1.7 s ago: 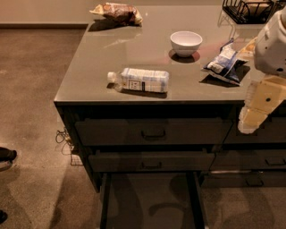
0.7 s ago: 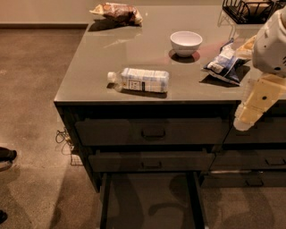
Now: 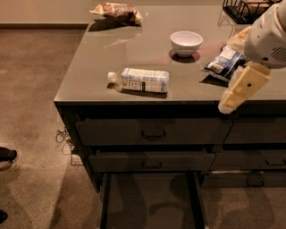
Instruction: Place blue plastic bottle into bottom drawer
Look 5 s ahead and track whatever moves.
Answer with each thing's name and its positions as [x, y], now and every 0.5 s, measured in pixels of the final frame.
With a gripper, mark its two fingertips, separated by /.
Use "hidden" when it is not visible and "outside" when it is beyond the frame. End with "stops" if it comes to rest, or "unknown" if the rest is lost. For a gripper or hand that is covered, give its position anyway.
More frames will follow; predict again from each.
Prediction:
blue-labelled plastic bottle: [140, 81] [140, 81] [140, 81] [140, 81] [140, 81] [140, 81] [140, 81] [140, 81] [141, 78] [142, 80] [142, 89]
robot gripper with yellow fingers: [225, 110]/[225, 45] [205, 99]/[207, 41] [186, 89]/[190, 36] [169, 84]/[174, 37] [158, 86]/[165, 45] [149, 88]/[156, 52] [142, 90]/[148, 58] [137, 90]/[141, 66] [136, 87]/[140, 68] [137, 89]/[140, 69] [137, 98]/[140, 79]

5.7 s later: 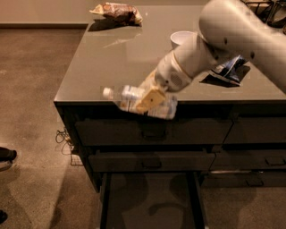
blue-labelled plastic bottle: [142, 102] [139, 126] [135, 151] [138, 162] [138, 172] [136, 178] [135, 182] [132, 189] [131, 193] [131, 195] [130, 197]
robot gripper with yellow fingers: [136, 110]/[139, 91] [131, 135]/[135, 116] [126, 159]/[131, 141] [129, 169]/[134, 152] [129, 178]/[134, 163] [127, 183]/[133, 169] [125, 187]/[131, 173] [124, 195]/[130, 181] [124, 199]/[130, 185] [124, 201]/[130, 188] [124, 203]/[130, 190]

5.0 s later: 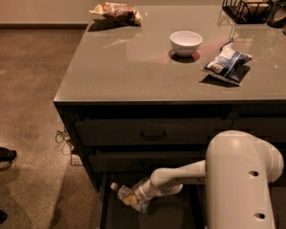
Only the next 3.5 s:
blue-labelled plastic bottle: [130, 197] [131, 197] [130, 198] [129, 198] [129, 199] [129, 204] [127, 212] [126, 216]
robot gripper with yellow fingers: [124, 203]/[130, 190] [125, 202]/[130, 190] [124, 203]/[129, 191] [123, 203]/[128, 192] [122, 204]/[128, 191] [121, 206]/[132, 188] [123, 209]/[139, 184] [125, 209]/[143, 183]

